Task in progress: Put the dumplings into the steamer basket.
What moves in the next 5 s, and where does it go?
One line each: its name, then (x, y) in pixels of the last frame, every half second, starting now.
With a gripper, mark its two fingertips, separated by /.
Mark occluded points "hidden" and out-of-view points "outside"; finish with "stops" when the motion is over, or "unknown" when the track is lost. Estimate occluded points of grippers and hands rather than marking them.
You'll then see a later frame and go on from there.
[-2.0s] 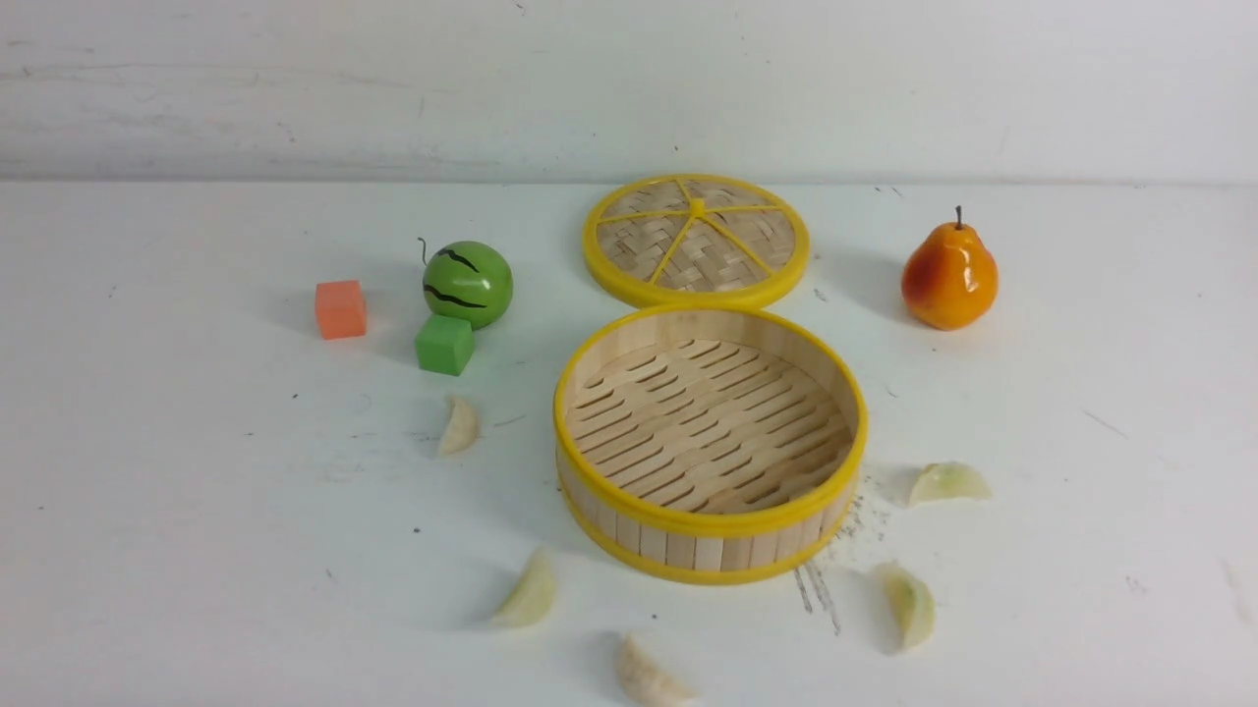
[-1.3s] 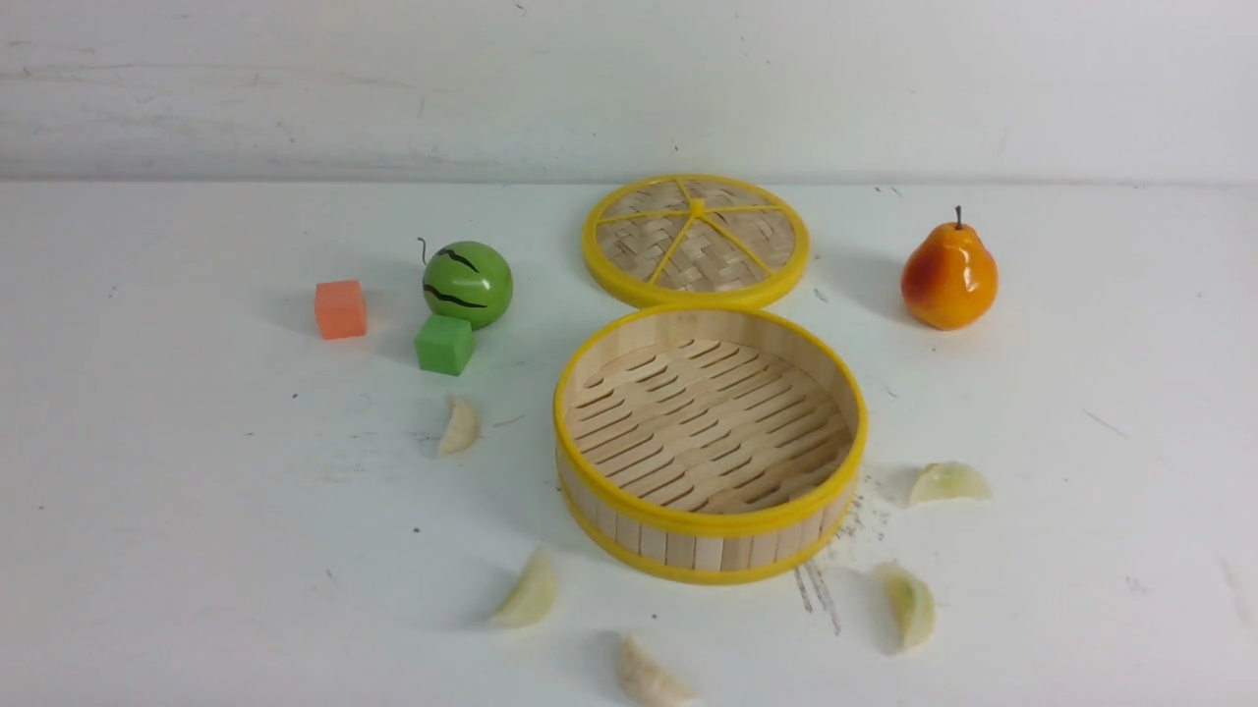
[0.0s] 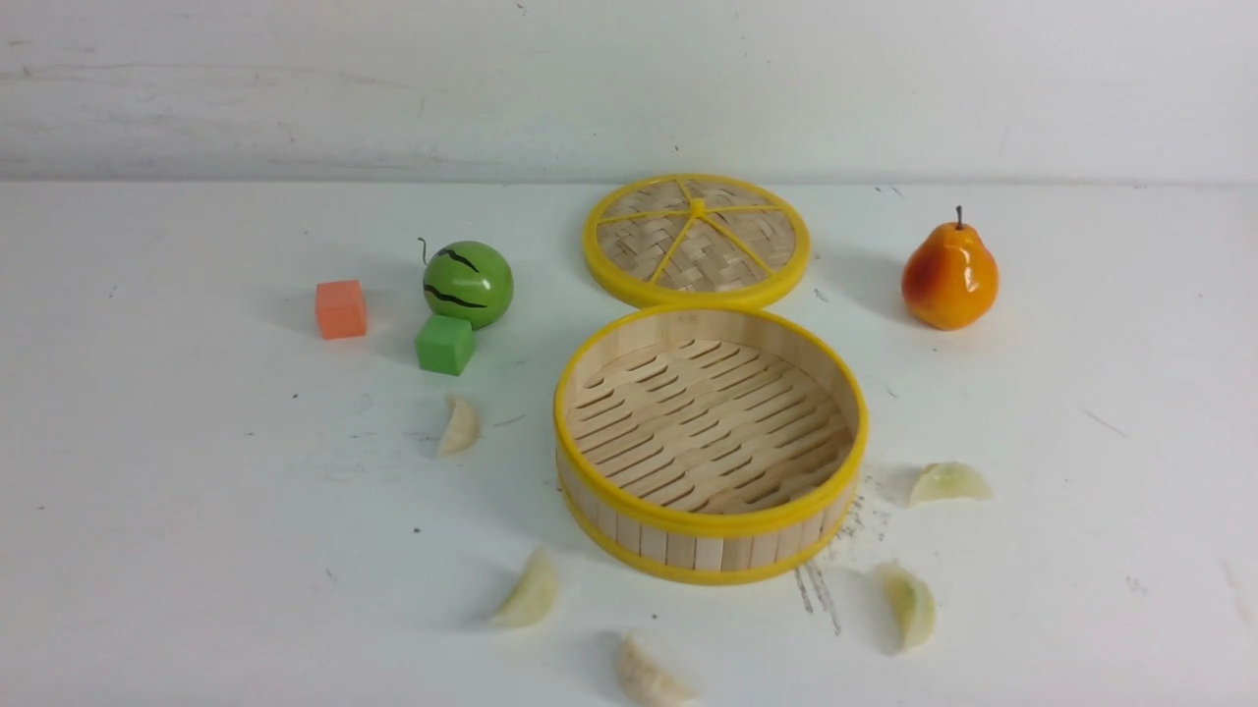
white dumpling: (458, 424) (458, 424) (458, 424) (458, 424) (458, 424) (458, 424) (456, 416) (511, 377) (753, 363) (752, 371) (751, 379)
robot's left gripper: outside outside outside/(73, 701) outside (36, 485)/(36, 485) (356, 382)/(422, 386) (419, 427)/(493, 436) (466, 339)/(494, 343) (765, 375)/(793, 380) (731, 397)/(793, 404) (664, 128)/(758, 143)
robot's right gripper: outside outside outside outside (1105, 522)/(1106, 522) (1075, 555)/(1077, 554) (1101, 551)/(1104, 549) (1106, 541)/(1110, 538) outside outside outside

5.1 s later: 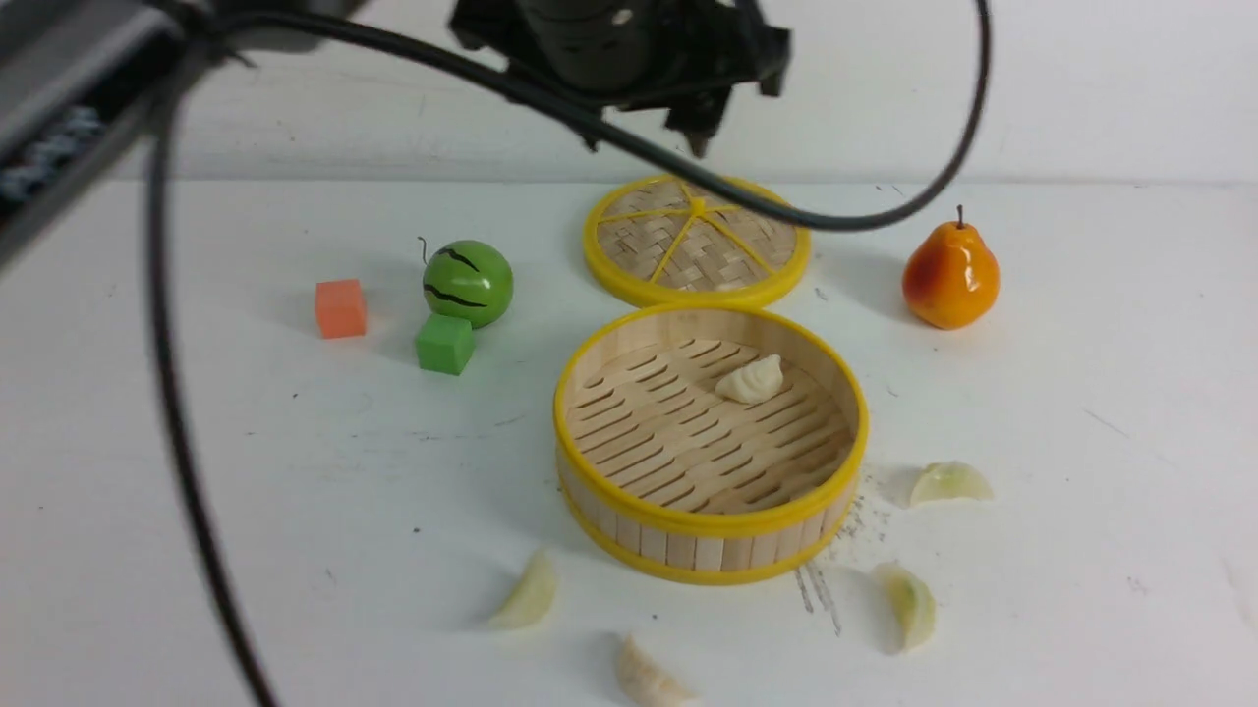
pale green dumpling: (529, 591) (529, 591) (529, 591) (595, 514) (662, 437) (702, 391) hidden (702, 391) hidden (702, 391) (702, 391)
white dumpling: (651, 674) (651, 674) (651, 674) (651, 674) (651, 674) (651, 674) (651, 674) hidden hidden (662, 418) (662, 427)
robot's left gripper: (600, 119)/(699, 136) (455, 520)/(536, 548) (509, 603)/(552, 620) (663, 355)/(705, 363) (683, 402)/(724, 408) (646, 263)/(726, 282) (364, 400)/(417, 415) (156, 676)/(156, 676) (119, 690)/(119, 690) (115, 692)/(116, 692) (101, 684)/(101, 684)
robot's right gripper: outside outside outside outside outside outside (799, 594)/(814, 571) outside/(656, 631) (609, 634)/(629, 604) (634, 416)/(658, 401) (651, 411)/(713, 379)

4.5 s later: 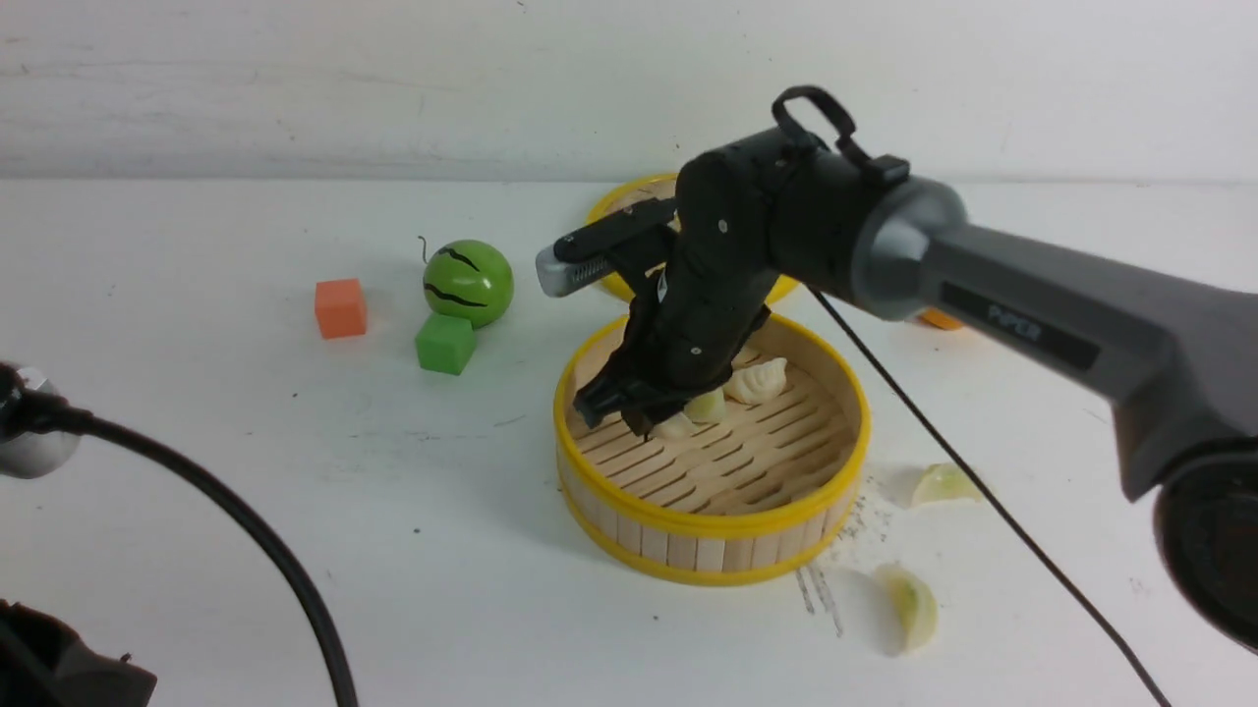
pale green dumpling: (906, 605) (906, 605) (906, 605) (913, 612) (842, 557) (741, 477) stops
pale green dumpling: (949, 483) (949, 483) (949, 483) hidden hidden (949, 483) (949, 483) (947, 487) (936, 448) (879, 425) (795, 434)
robot's left gripper: (115, 692)/(116, 692) (101, 684)/(101, 684) (103, 689)/(103, 689) outside outside outside outside outside outside outside outside
robot's right gripper: (634, 416)/(658, 401) (651, 411)/(713, 379) (910, 571)/(996, 538) (861, 613)/(919, 594) (799, 391)/(829, 378) (724, 476)/(752, 463) (831, 404)/(910, 366) (953, 474)/(983, 431) (939, 500)/(950, 480) (797, 378)/(818, 362) (770, 448)/(798, 432)

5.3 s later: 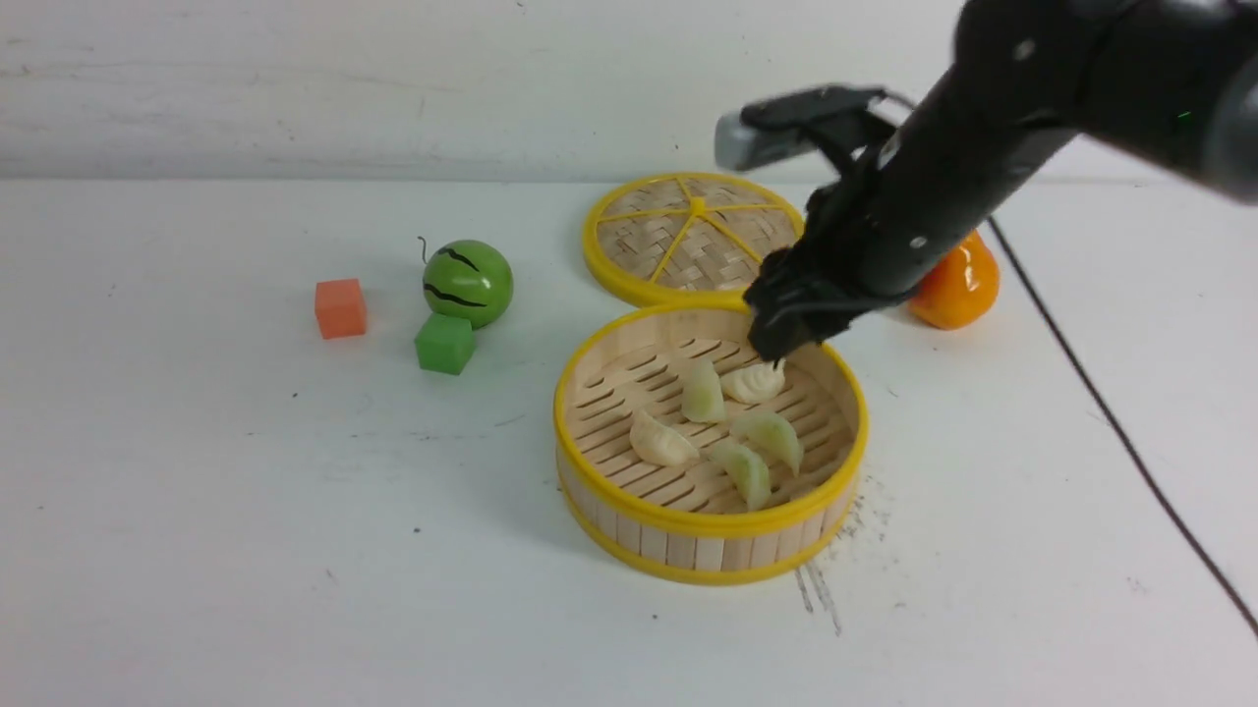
robot's right gripper: (762, 347)/(806, 327) (980, 301)/(980, 301) (1138, 410)/(1138, 410) (1243, 446)/(1243, 446) outside outside stops

